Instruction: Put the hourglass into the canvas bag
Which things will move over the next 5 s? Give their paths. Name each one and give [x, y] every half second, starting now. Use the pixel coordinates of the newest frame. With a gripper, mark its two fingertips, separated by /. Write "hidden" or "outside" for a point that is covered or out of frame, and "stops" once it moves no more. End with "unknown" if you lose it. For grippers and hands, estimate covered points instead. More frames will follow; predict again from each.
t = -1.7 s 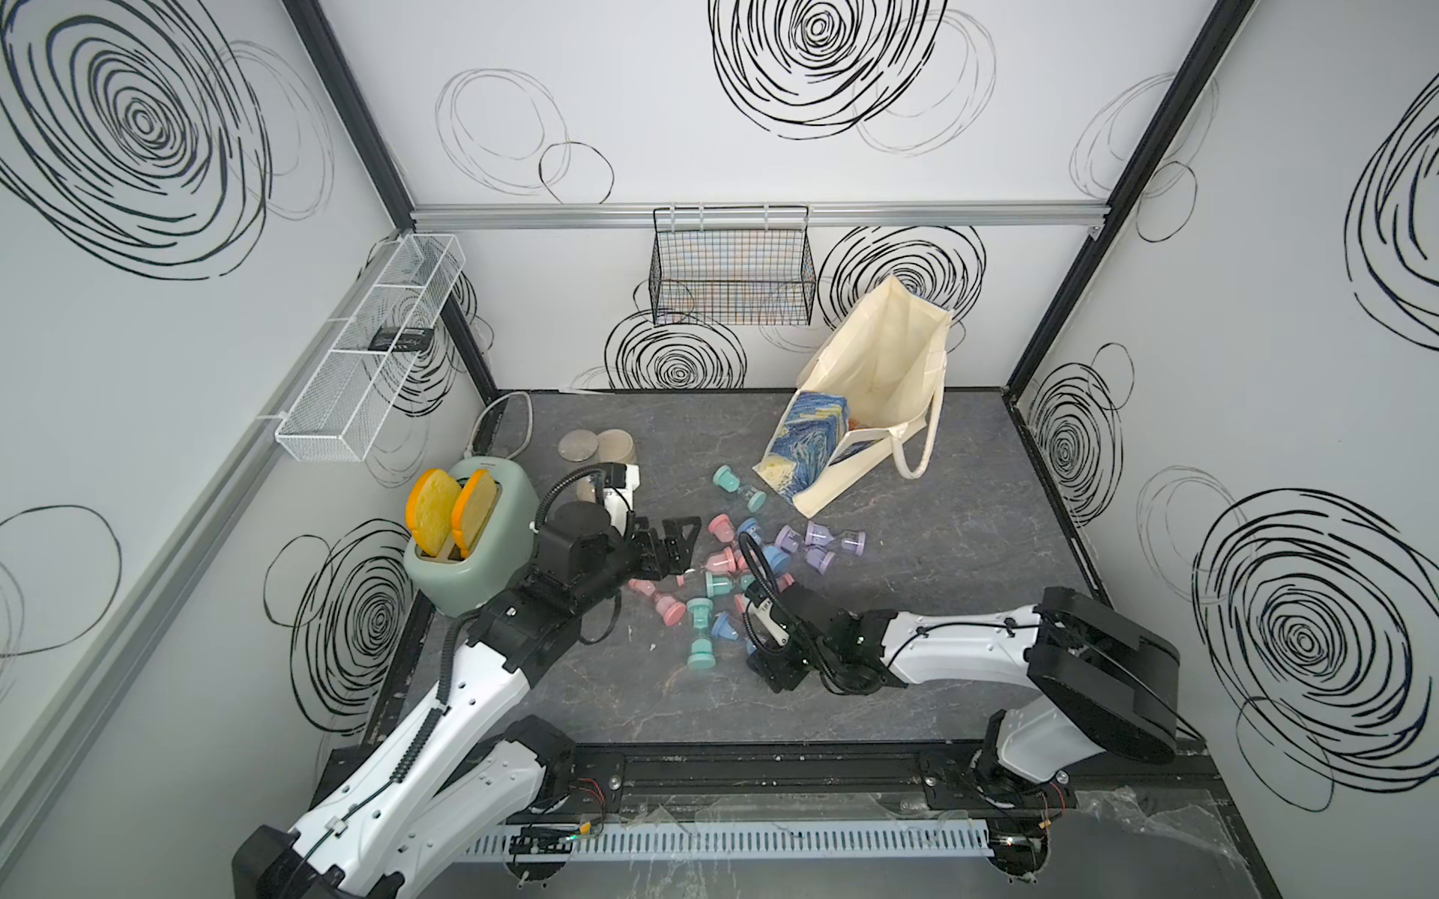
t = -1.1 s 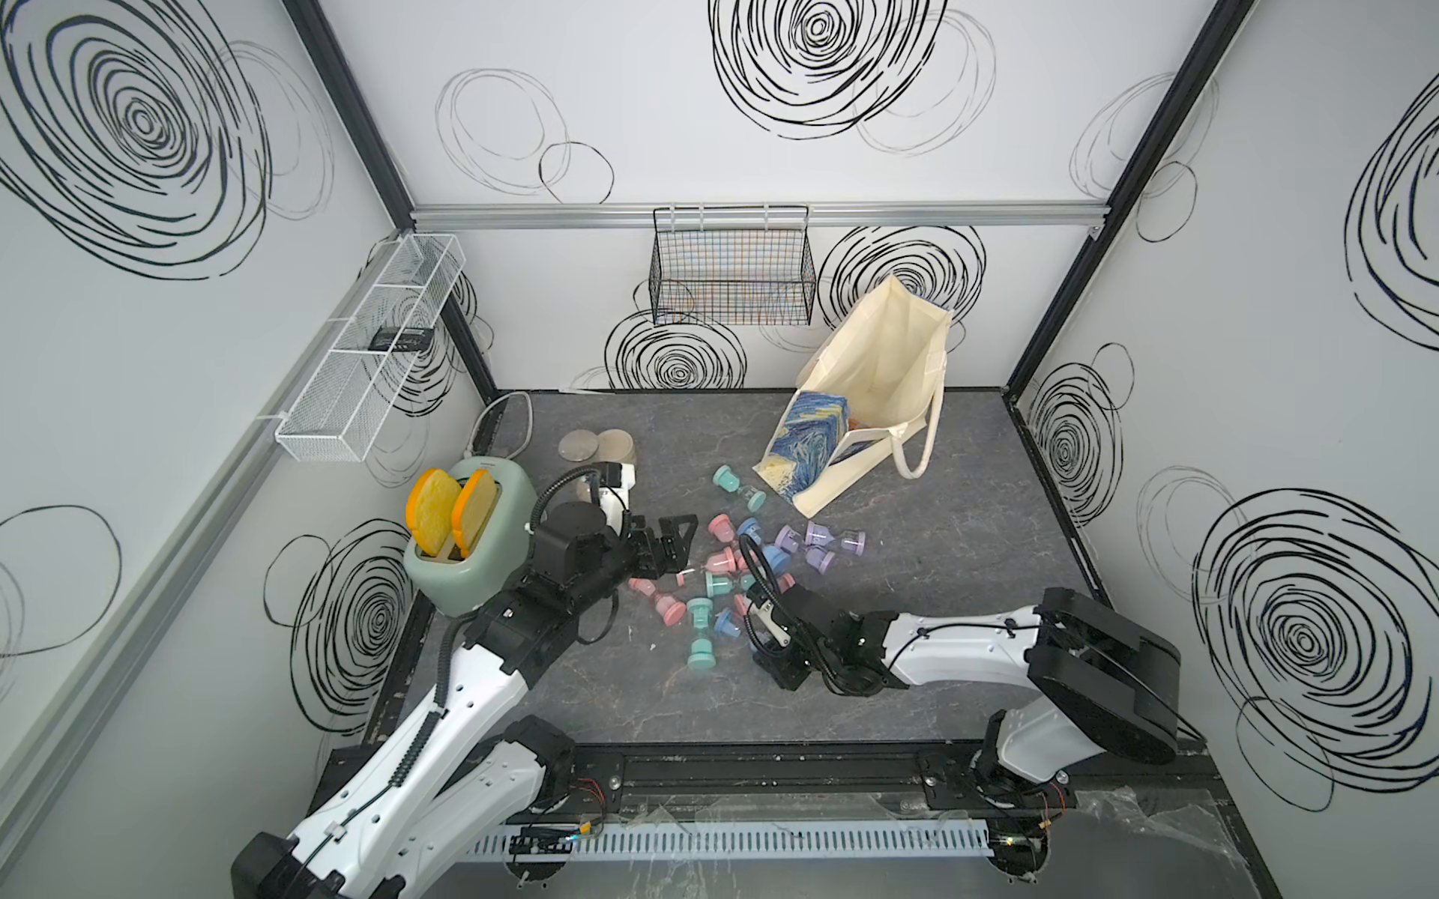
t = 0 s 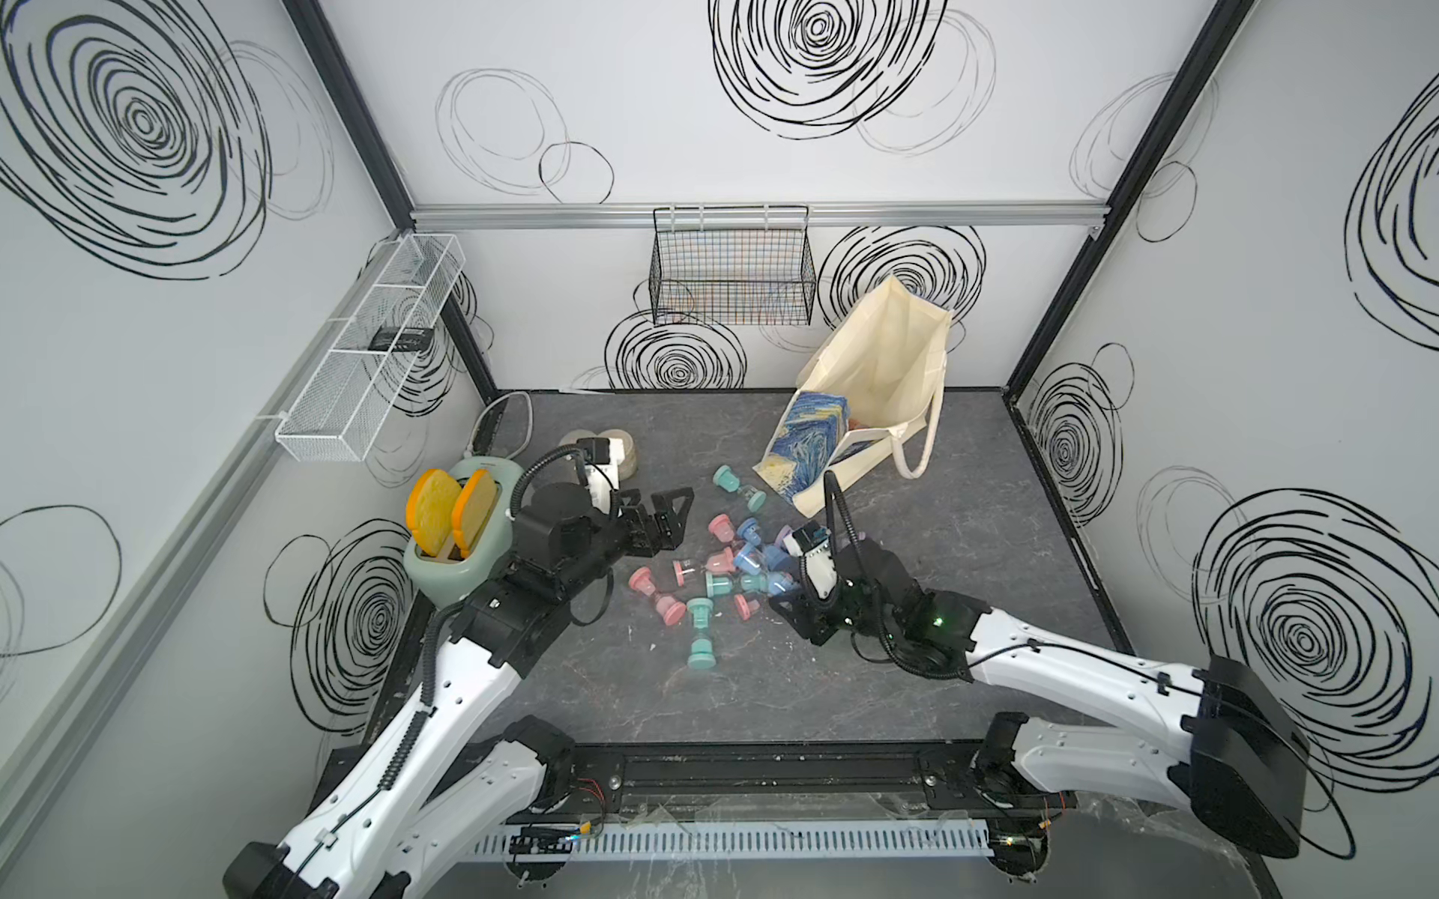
blue hourglass: [787, 589] [832, 468] [866, 389] [879, 357] [879, 357] hidden hidden [870, 420] hidden [870, 420] [870, 420]
left gripper: [693, 490]/[679, 539] [721, 461]/[706, 510] [768, 443]/[751, 491] [811, 429]/[793, 475] [823, 421]/[806, 464] [825, 415]/[809, 457] [824, 412]/[808, 455] [794, 396]/[778, 441] [749, 467]/[733, 514] [710, 519]/[695, 566] [689, 527]/[678, 577]
right gripper: [773, 600]/[798, 591] [823, 493]/[849, 484] [858, 419]/[883, 411] [868, 383]/[891, 376] [869, 380]/[892, 373] [866, 389]/[889, 382] [853, 393]/[879, 381] [834, 360]/[841, 393] [815, 465]/[831, 504] [777, 583]/[798, 617] [755, 593]/[760, 630]

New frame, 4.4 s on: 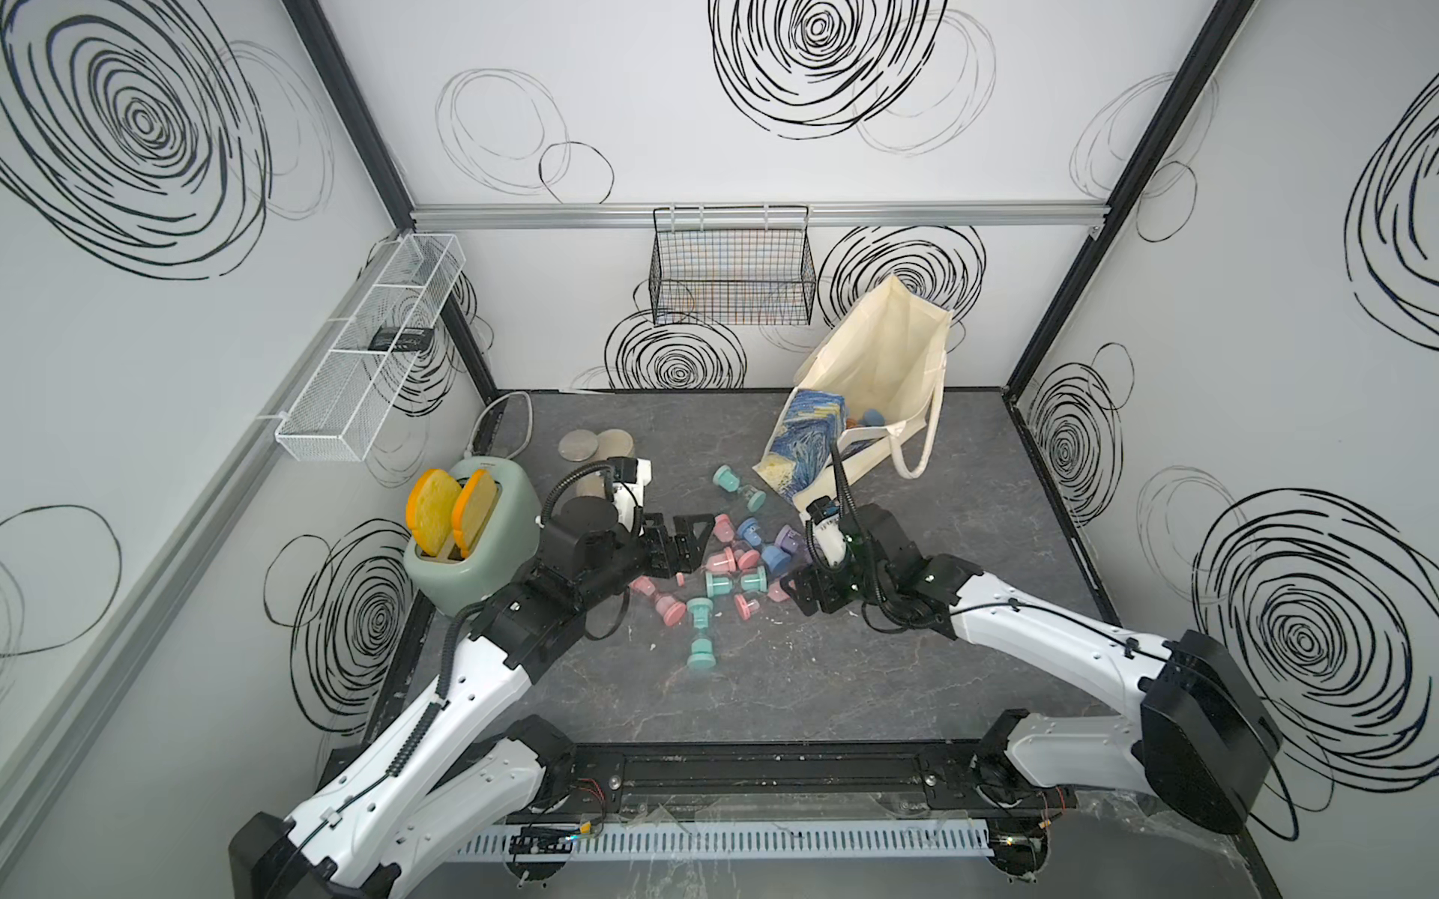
pink hourglass: [767, 598] [767, 598] hidden hidden hidden hidden hidden hidden [863, 443] [884, 372] [885, 365]
left gripper: [715, 517]/[699, 564] [690, 526]/[679, 575] [685, 531]/[674, 582] [680, 537]/[668, 588] [677, 539]/[666, 591] [681, 539]/[670, 589] [686, 534]/[674, 583] [694, 515]/[683, 564] [713, 482]/[700, 531] [746, 461]/[729, 510] [772, 456]/[754, 503]
right gripper: [782, 580]/[807, 614] [755, 593]/[760, 632] [755, 590]/[762, 626] [755, 586]/[763, 621] [760, 584]/[769, 618] [762, 584]/[773, 616] [787, 581]/[794, 614] [818, 558]/[832, 571] [851, 476]/[877, 467] [869, 400]/[895, 393] [871, 385]/[895, 378]

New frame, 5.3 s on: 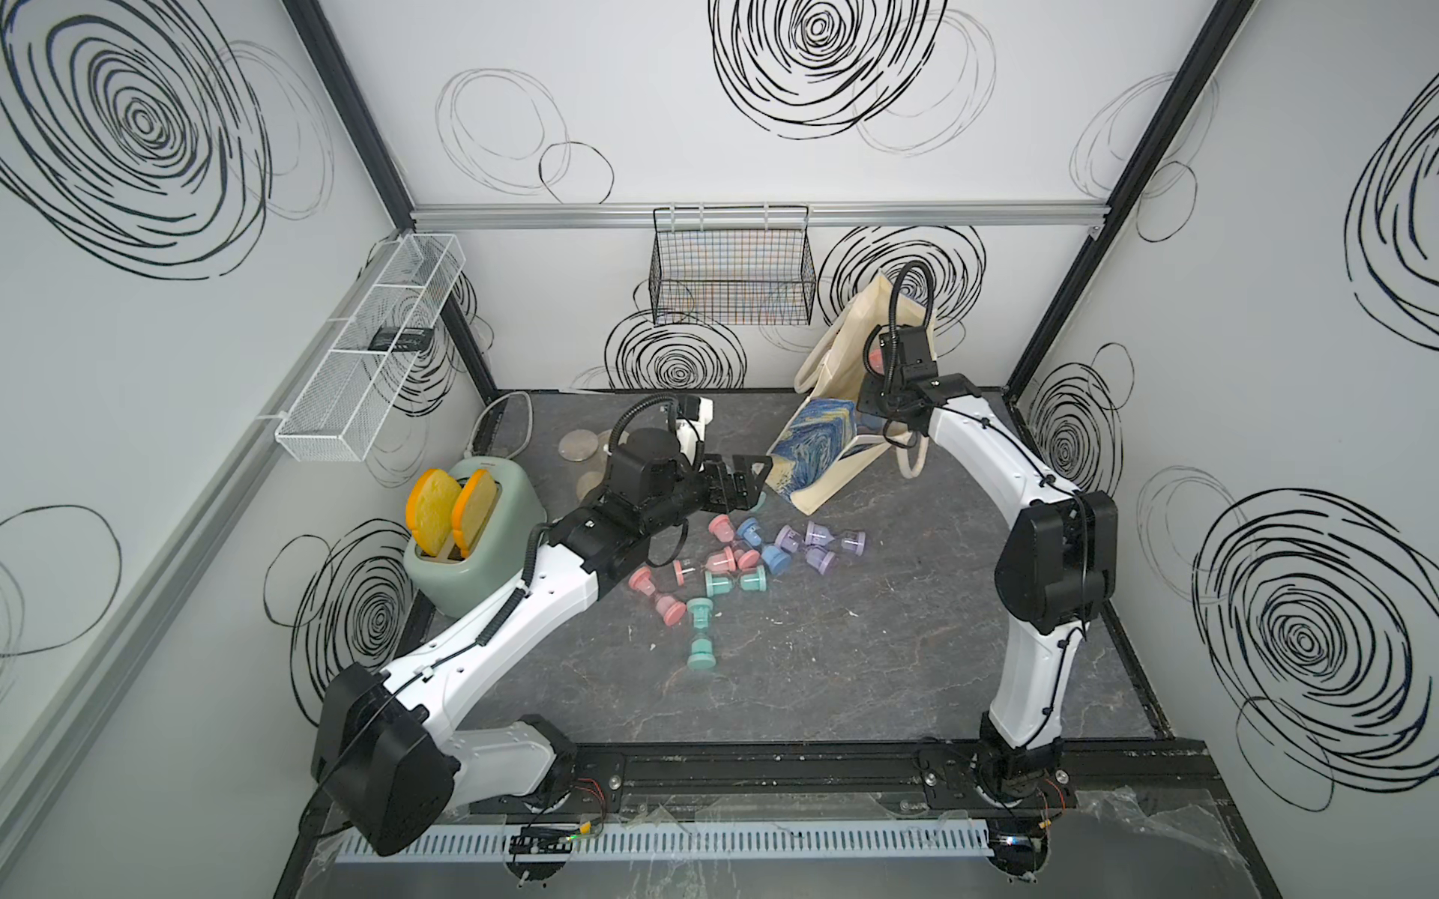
pink hourglass: [881, 371] [863, 414] [877, 414] hidden hidden [877, 414] stops
left gripper: [773, 456]/[755, 503] [773, 456]/[755, 503] [751, 479]/[733, 526] [735, 489]/[718, 538] [709, 510]/[694, 559] [684, 530]/[670, 580] [672, 541]/[661, 591] [661, 551]/[652, 602] stops
right gripper: [868, 387]/[893, 380] [852, 389]/[884, 380] [863, 346]/[857, 384] [823, 396]/[821, 437] [796, 498]/[808, 534] [769, 600]/[794, 632] [724, 619]/[745, 652] [683, 636]/[701, 670] [702, 643]/[724, 636] stops

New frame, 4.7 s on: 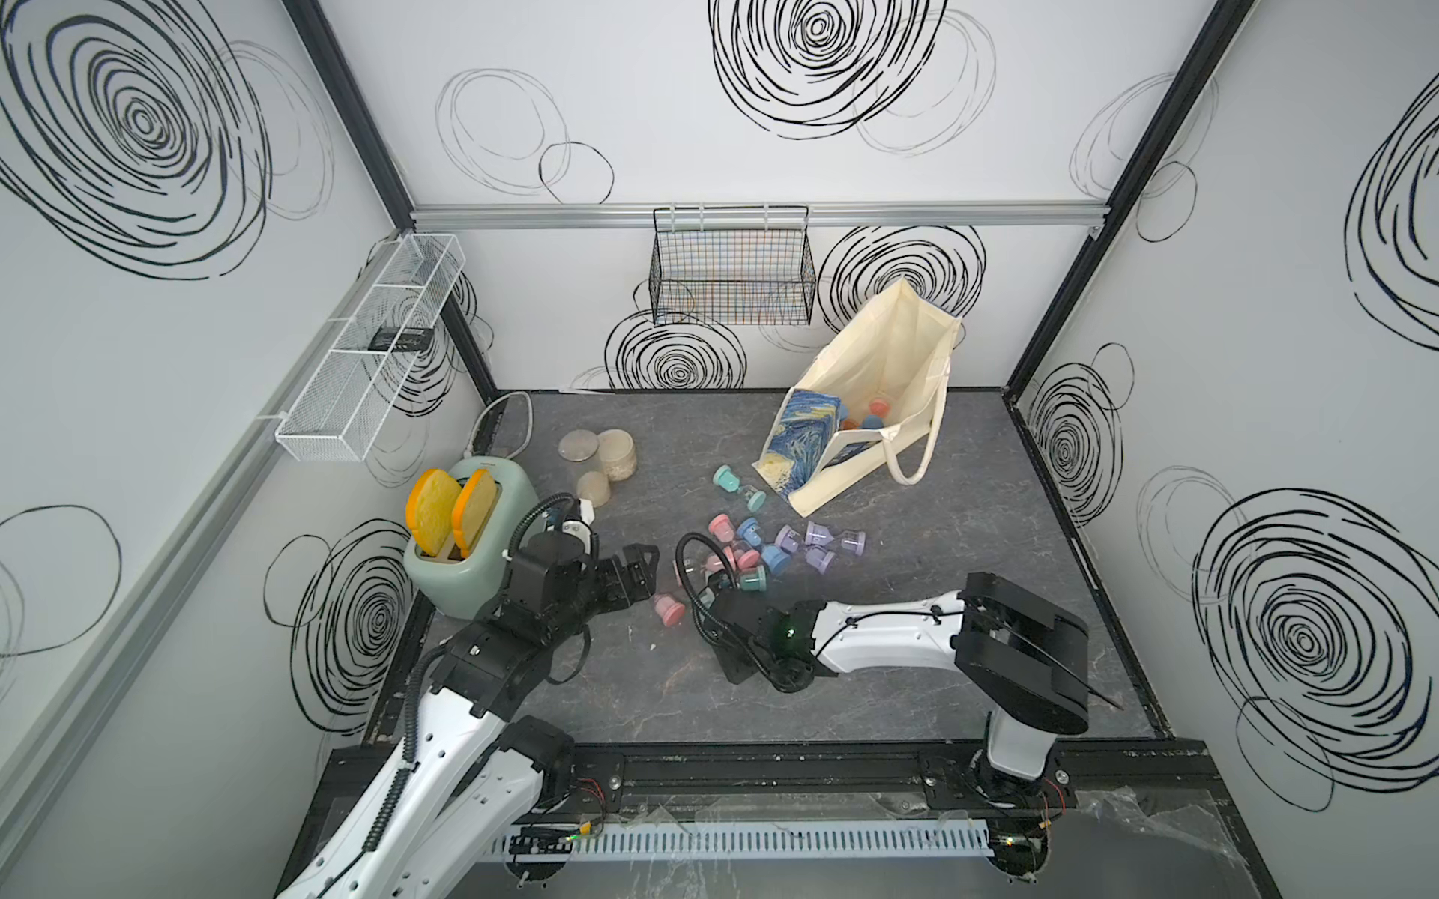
teal hourglass: [713, 625] [715, 627] [728, 605] [785, 472] [897, 353] hidden hidden hidden [875, 418] stops
left gripper: [659, 546]/[652, 596] [659, 539]/[652, 589] [663, 524]/[654, 573] [690, 481]/[677, 533] [773, 447]/[758, 497] [793, 443]/[777, 490] [812, 438]/[796, 483] [799, 429]/[783, 476] [744, 463]/[730, 512] [715, 501]/[703, 550] [703, 514]/[692, 563]
right gripper: [708, 641]/[731, 629] [713, 645]/[735, 632] [731, 627]/[751, 611] [776, 501]/[803, 490] [879, 380]/[904, 373] [872, 385]/[898, 376] [866, 391]/[893, 380] [845, 367]/[853, 397] [800, 470]/[815, 508] [755, 547]/[778, 578] [734, 578]/[758, 580]

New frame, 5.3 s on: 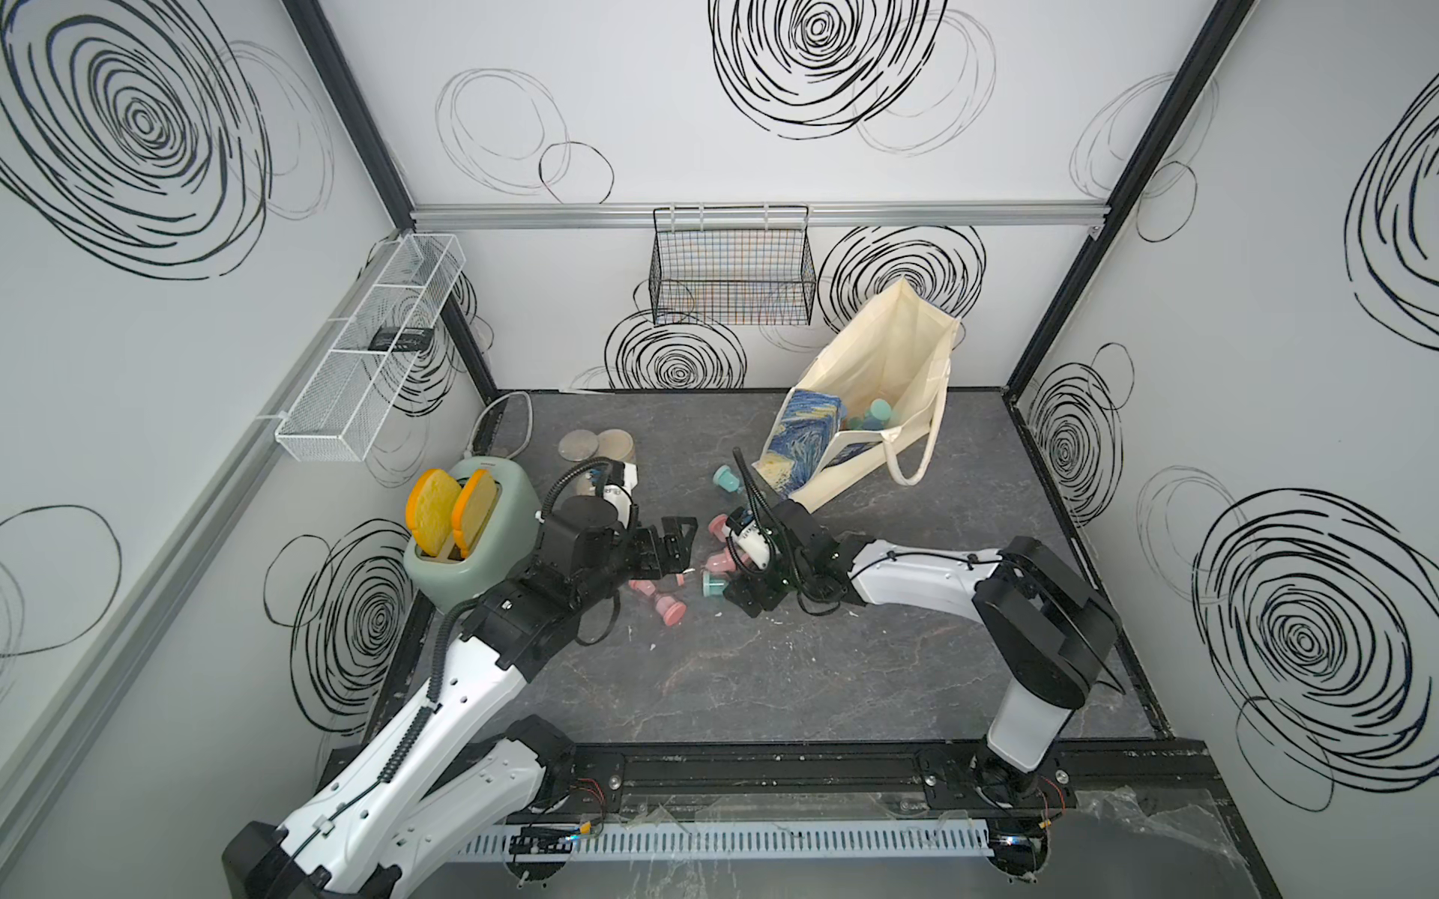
teal hourglass: [731, 587] [724, 599] [722, 603] [722, 605] [730, 588] [759, 519] [839, 384] [884, 357] hidden hidden hidden
left gripper: [697, 519]/[686, 566] [694, 519]/[685, 566] [693, 517]/[684, 564] [693, 517]/[684, 564] [693, 510]/[682, 558] [695, 490]/[682, 540] [719, 461]/[705, 512] [774, 454]/[756, 501] [787, 455]/[769, 501] stops
right gripper: [724, 591]/[749, 573] [726, 617]/[742, 590] [727, 621]/[740, 596] [729, 623]/[743, 598] [737, 608]/[751, 584] [764, 544]/[781, 523] [833, 418]/[857, 405] [871, 386]/[894, 374] [864, 392]/[888, 381] [857, 397]/[882, 385] [845, 388]/[870, 383]

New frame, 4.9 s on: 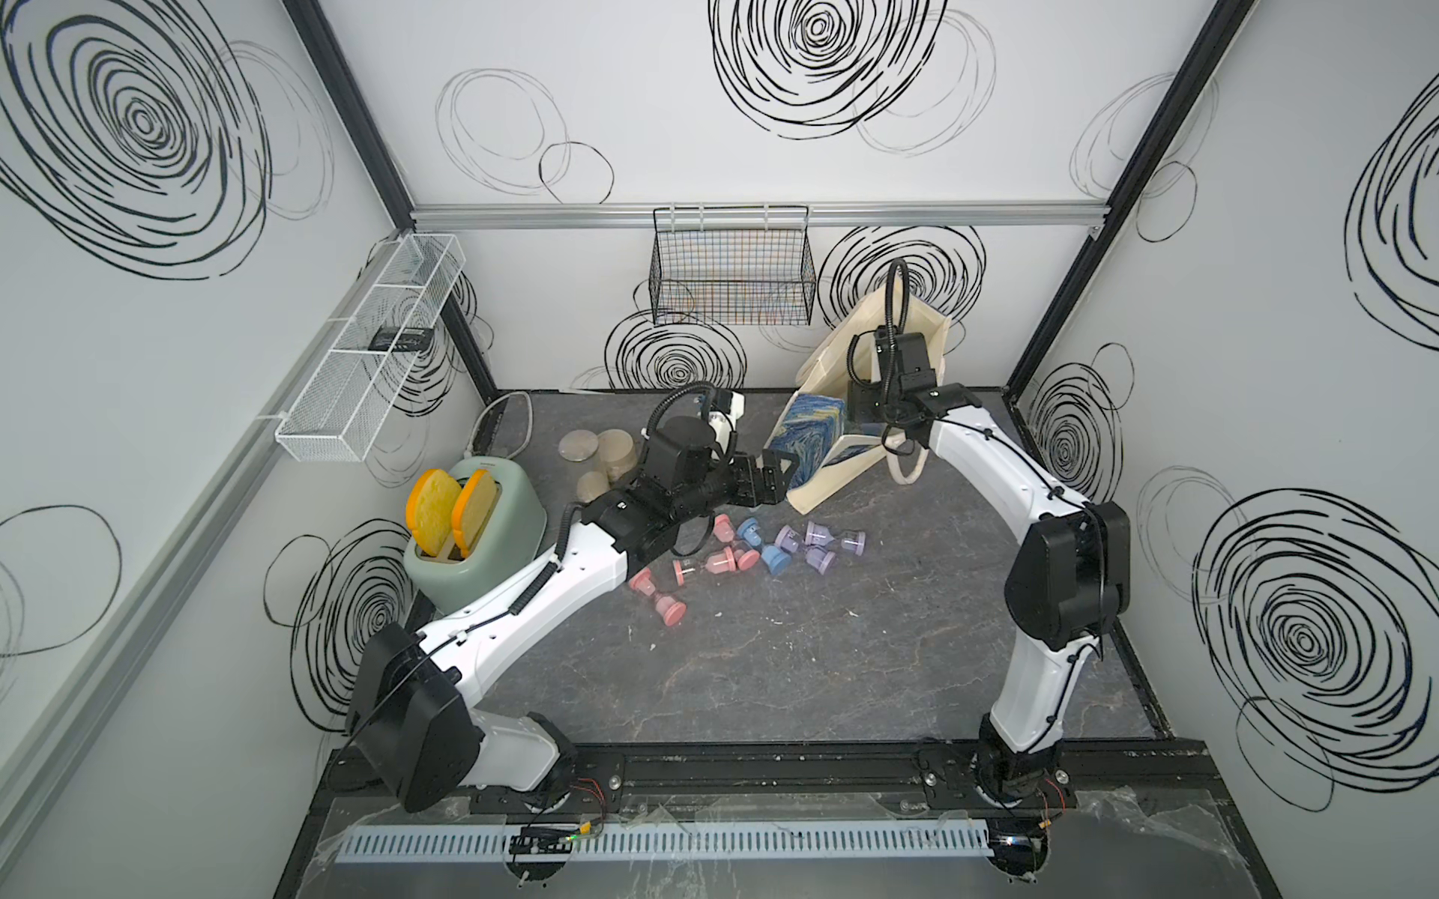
purple hourglass: [803, 548] [803, 548] [803, 548] [803, 548] [801, 548] [798, 551] [799, 542] [802, 516] [819, 452] [881, 352] [881, 357]
left gripper: [798, 454]/[780, 499] [785, 447]/[764, 497] [737, 494]/[717, 544] [737, 516]/[717, 562] [737, 527]/[717, 573] [737, 526]/[717, 573] [737, 524]/[717, 572] [737, 515]/[717, 564] [735, 483]/[717, 533] [752, 453]/[734, 504] [769, 449]/[749, 499]
right gripper: [848, 393]/[877, 378] [836, 369]/[843, 407] [796, 515]/[816, 548] [792, 543]/[815, 544] [789, 567]/[814, 549] [792, 573]/[815, 556] [795, 567]/[818, 551] [799, 546]/[822, 531] [811, 488]/[838, 477] [866, 386]/[892, 379] [866, 384]/[890, 375]

